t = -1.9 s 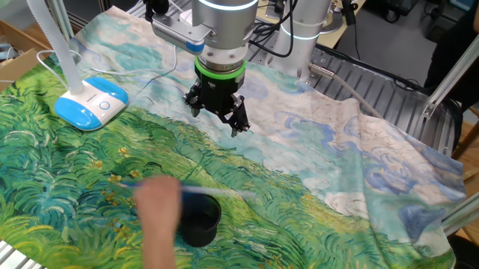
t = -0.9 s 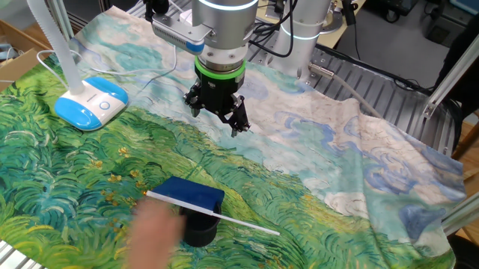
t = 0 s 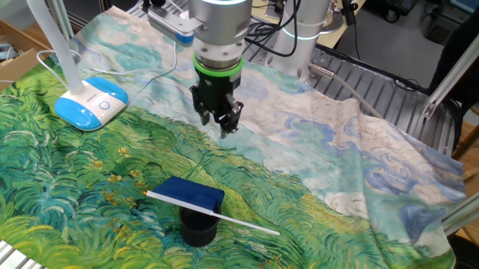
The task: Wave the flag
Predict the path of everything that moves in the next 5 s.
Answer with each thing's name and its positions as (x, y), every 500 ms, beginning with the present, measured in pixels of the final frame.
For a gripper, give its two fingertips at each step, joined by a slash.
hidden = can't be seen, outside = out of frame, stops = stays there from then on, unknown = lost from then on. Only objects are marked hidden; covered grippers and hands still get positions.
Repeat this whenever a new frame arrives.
black two-finger gripper: (204, 124)/(223, 137) (209, 127)/(217, 139) (213, 126)/(217, 137) (212, 127)/(215, 138) (203, 133)/(206, 145) (193, 139)/(197, 151) (188, 144)/(191, 157) (189, 146)/(190, 160) (190, 149)/(190, 163) (193, 147)/(194, 161) (196, 146)/(198, 160)

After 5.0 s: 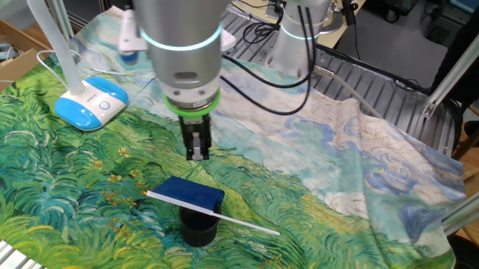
blue flag on white stick: (196, 200) (196, 200) (196, 200) (196, 200) (196, 200) (196, 200) (196, 200) (196, 200) (194, 201) (190, 203) (181, 195)
black two-finger gripper: (196, 146)/(198, 160) (214, 168)/(214, 182) (229, 188)/(229, 204) (238, 208)/(236, 225) (242, 228)/(239, 246) (246, 231)/(241, 249) (249, 233)/(244, 251) (253, 234)/(247, 252) (255, 232)/(251, 247) (258, 229)/(255, 240) (260, 199)/(259, 207)

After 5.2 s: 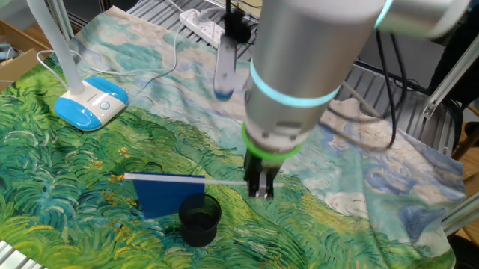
blue flag on white stick: (177, 191) (152, 196) (125, 206) (100, 210) (96, 213) (107, 223) (127, 228) (159, 219) (178, 210) (177, 203) (154, 202)
black two-finger gripper: (260, 185)/(260, 192) (245, 171)/(248, 178) (213, 154)/(217, 159) (175, 141)/(180, 145) (163, 141)/(167, 145) (168, 150)/(174, 154) (191, 159)/(195, 164) (232, 174)/(235, 178) (258, 181)/(260, 186) (259, 176)/(261, 182) (235, 165)/(237, 171)

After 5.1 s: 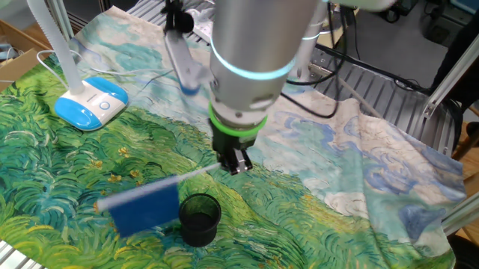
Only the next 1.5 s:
blue flag on white stick: (149, 202) (148, 205) (146, 210) (146, 211)
black two-finger gripper: (230, 163)/(233, 169) (220, 157)/(229, 166) (207, 149)/(224, 163) (207, 150)/(223, 162)

